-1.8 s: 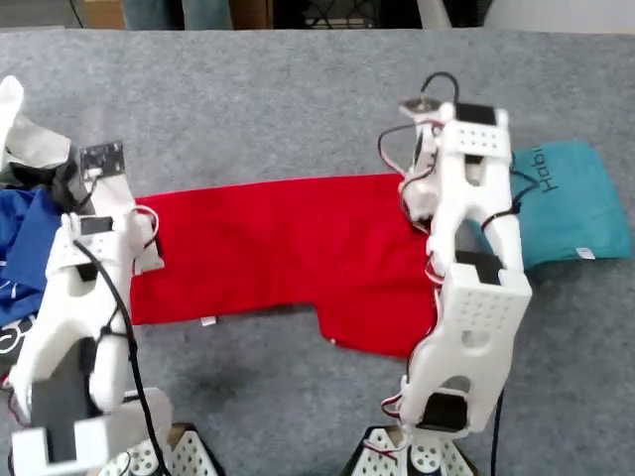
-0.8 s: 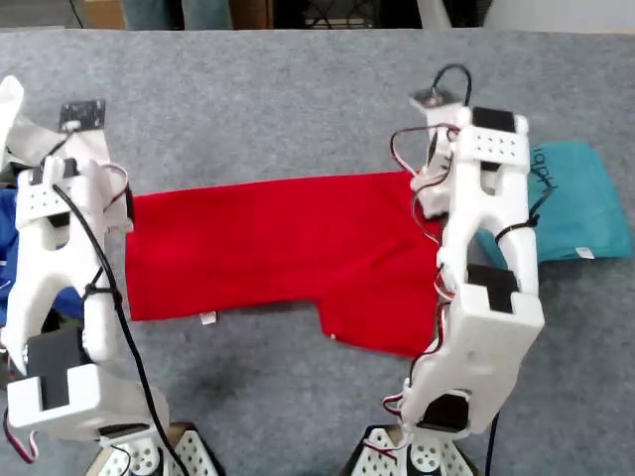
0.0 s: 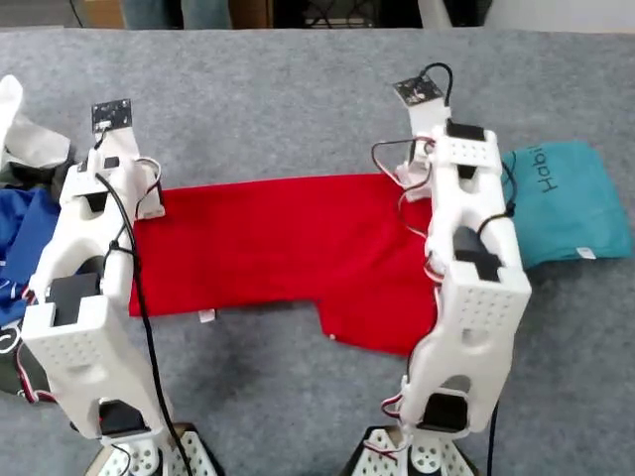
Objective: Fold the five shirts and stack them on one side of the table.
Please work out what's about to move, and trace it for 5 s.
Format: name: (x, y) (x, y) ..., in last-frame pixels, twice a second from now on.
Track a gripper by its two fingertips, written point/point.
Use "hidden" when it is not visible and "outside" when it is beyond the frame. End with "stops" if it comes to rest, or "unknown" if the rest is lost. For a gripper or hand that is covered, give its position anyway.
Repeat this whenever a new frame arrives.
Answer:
red shirt: (297, 251) (297, 251) (297, 251) (297, 251) (297, 251) (292, 247) (288, 243) (284, 240) stops
right gripper: (417, 207)/(429, 204) (402, 256)/(414, 248) (388, 306)/(399, 293) (379, 326)/(391, 312) (372, 339)/(385, 325) (377, 306)/(386, 297) (378, 273)/(384, 267) (369, 240)/(375, 234) (359, 226)/(366, 219) (354, 237)/(362, 229) (348, 248)/(359, 239)

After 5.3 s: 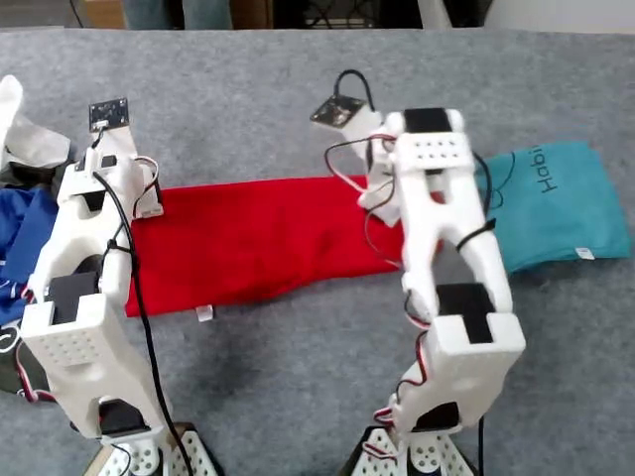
red shirt: (283, 239) (283, 239) (283, 239) (282, 239) (280, 238) (279, 238) (291, 237) (304, 235) (326, 220) (345, 210) (349, 216)
left gripper: (145, 224)/(157, 221) (141, 222)/(154, 219) (124, 239)/(142, 231) (109, 271)/(134, 257) (115, 273)/(138, 263) (121, 275)/(142, 270) (163, 259)/(177, 257) (204, 244)/(212, 245) (302, 240)/(310, 242) (363, 222)/(371, 224) (381, 228)/(391, 230)
right gripper: (384, 220)/(395, 212) (394, 220)/(405, 212) (407, 204)/(418, 196) (423, 193)/(434, 185) (441, 188)/(452, 179) (458, 182)/(469, 174) (492, 178)/(504, 170) (526, 173)/(538, 166) (556, 179)/(569, 173) (595, 187)/(608, 181) (599, 190)/(612, 184)

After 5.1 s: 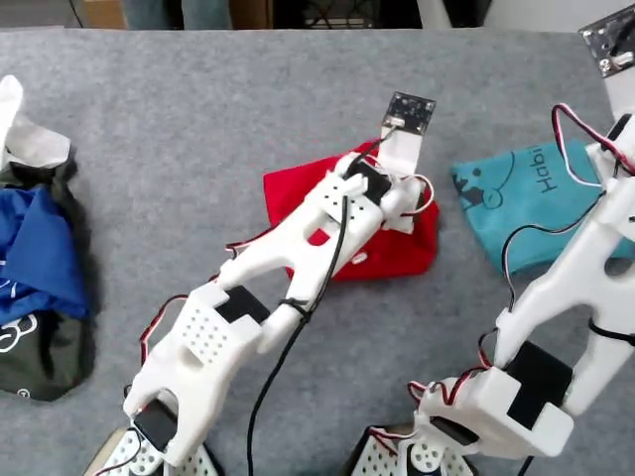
left gripper: (385, 229)/(395, 231) (315, 175)/(340, 175) (239, 178)/(257, 178) (197, 227)/(214, 227) (156, 277)/(170, 276) (156, 277)/(170, 276) (193, 260)/(208, 260) (297, 258)/(311, 262) (282, 241)/(295, 244) (268, 225)/(280, 226) (258, 213)/(270, 214)
right gripper: (600, 190)/(613, 184) (502, 191)/(514, 184) (420, 198)/(432, 190) (391, 208)/(403, 201) (363, 219)/(375, 212) (431, 244)/(443, 238) (444, 221)/(456, 214) (429, 258)/(440, 252) (420, 229)/(432, 223) (412, 200)/(424, 195) (413, 185)/(425, 180)

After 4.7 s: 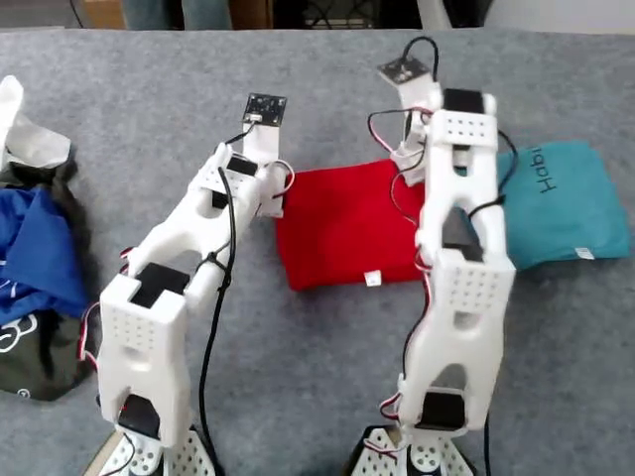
left gripper: (262, 218)/(274, 219) (255, 210)/(267, 211) (268, 193)/(282, 193) (270, 202)/(283, 202) (270, 202)/(283, 203) (244, 183)/(258, 185) (215, 214)/(230, 215) (187, 259)/(202, 259) (170, 292)/(186, 291) (172, 308)/(188, 307) (172, 308)/(188, 307)
right gripper: (409, 188)/(421, 183) (416, 182)/(428, 178) (411, 171)/(424, 166) (422, 252)/(434, 248) (427, 267)/(439, 262) (428, 282)/(440, 276) (414, 278)/(429, 274) (396, 268)/(414, 268) (387, 263)/(404, 263) (389, 262)/(398, 262) (390, 243)/(399, 241)

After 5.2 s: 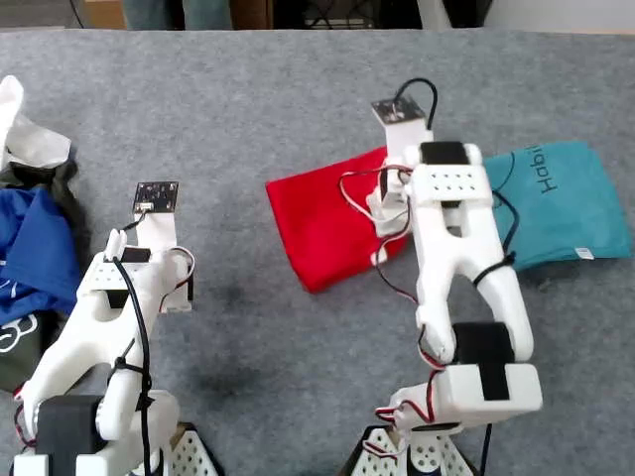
red shirt: (347, 214) (425, 204) (493, 195) (542, 193) (555, 198) stops
left gripper: (172, 308)/(188, 307) (172, 308)/(188, 307) (172, 308)/(188, 307) (172, 308)/(188, 307) (172, 308)/(188, 307) (172, 308)/(188, 307) (166, 308)/(182, 307) (75, 293)/(93, 286) outside outside outside
right gripper: (391, 236)/(400, 233) (465, 214)/(474, 210) (543, 199)/(551, 196) (601, 203)/(609, 201) (612, 215)/(621, 213) (620, 219)/(631, 214) (611, 237)/(628, 235) (606, 204)/(623, 201) (596, 177)/(611, 173) stops

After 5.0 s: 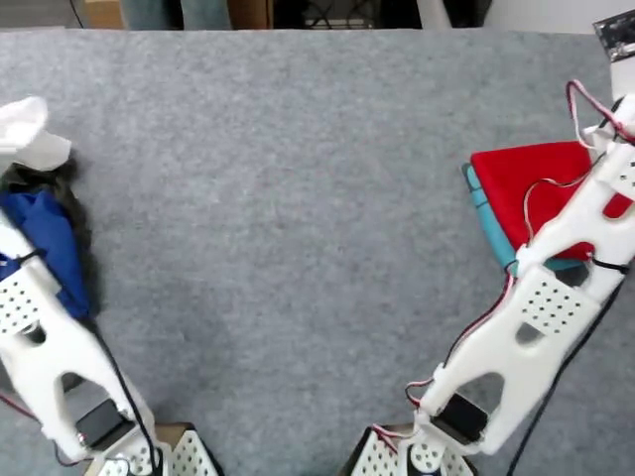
white shirt: (20, 138) (76, 129) (222, 147) (349, 220) (361, 238) (361, 238) (357, 238) (353, 239) (340, 239) (315, 265) (290, 292)
left gripper: outside (109, 126)/(118, 124) (261, 139)/(270, 141) (427, 252)/(434, 259) (361, 189)/(396, 192) (252, 185)/(281, 186) (252, 199)/(264, 200) (244, 202)/(253, 203) (220, 223)/(229, 225) (179, 269)/(187, 271) (137, 314)/(145, 317)
right gripper: (597, 175)/(612, 171) (599, 175)/(614, 171) (610, 179)/(625, 176) (620, 184)/(633, 180) (625, 186)/(633, 182) (547, 173)/(563, 165) (389, 262)/(405, 245) (386, 265)/(395, 257) (418, 241)/(426, 235) (410, 228)/(423, 221) (402, 215)/(421, 207)

